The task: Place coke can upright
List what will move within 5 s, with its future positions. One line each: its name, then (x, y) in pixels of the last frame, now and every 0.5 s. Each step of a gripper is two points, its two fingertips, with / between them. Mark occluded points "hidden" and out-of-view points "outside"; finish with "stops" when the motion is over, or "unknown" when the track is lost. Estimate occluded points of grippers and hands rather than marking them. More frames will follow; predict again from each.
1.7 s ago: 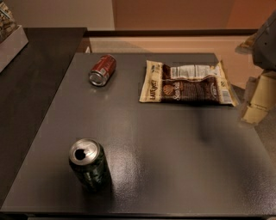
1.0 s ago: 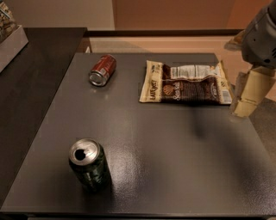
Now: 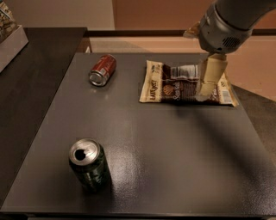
robot gripper: (201, 99)/(184, 35) (188, 91)/(165, 28) (174, 86)/(142, 28) (159, 84)/(117, 31) (153, 80)/(100, 37) (151, 82)/(98, 38) (147, 80)/(96, 38) (143, 77)/(93, 37) (141, 71)/(90, 36) (136, 69)/(84, 39) (131, 67)/(78, 43)

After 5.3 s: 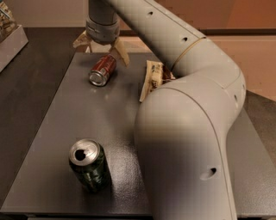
red coke can: (103, 70) (103, 70) (103, 70) (103, 70) (103, 70) (103, 69) (103, 67) (105, 62) (109, 60) (110, 57) (105, 50)
robot gripper: (127, 66)/(74, 45) (124, 70)/(72, 52) (125, 74)/(73, 59) (122, 75)/(80, 62) (118, 76)/(86, 66) (116, 76)/(91, 67) (114, 72)/(92, 65) (117, 67)/(94, 59) (122, 65)/(98, 57) (122, 61)/(99, 52) (116, 49)/(94, 44)

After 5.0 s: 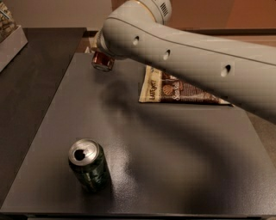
red coke can: (105, 50) (100, 44) (97, 43) (95, 44) (94, 47) (95, 50) (101, 49) (103, 50) (105, 51) (105, 53) (103, 57)
robot gripper: (116, 49)/(94, 44) (108, 41)/(87, 39) (104, 38)/(83, 40) (101, 39)/(82, 43) (100, 42)/(80, 47) (102, 44)/(82, 50) (108, 45)/(88, 51) (111, 45)/(90, 53) (113, 46)/(92, 54) (114, 47)/(93, 57) (113, 51)/(91, 61)

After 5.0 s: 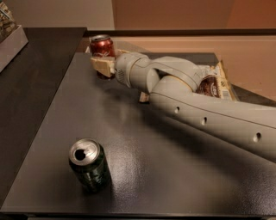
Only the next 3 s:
red coke can: (103, 57) (101, 63) (99, 67) (98, 71) (97, 74) (97, 76) (97, 77)
black wheeled cart: hidden hidden hidden hidden (274, 60) (263, 50) (250, 45)
robot gripper: (113, 51)/(91, 61) (111, 57)/(89, 67) (109, 61)/(87, 72) (108, 64)/(86, 76) (107, 67)/(85, 79) (108, 69)/(86, 82) (107, 70)/(85, 82)

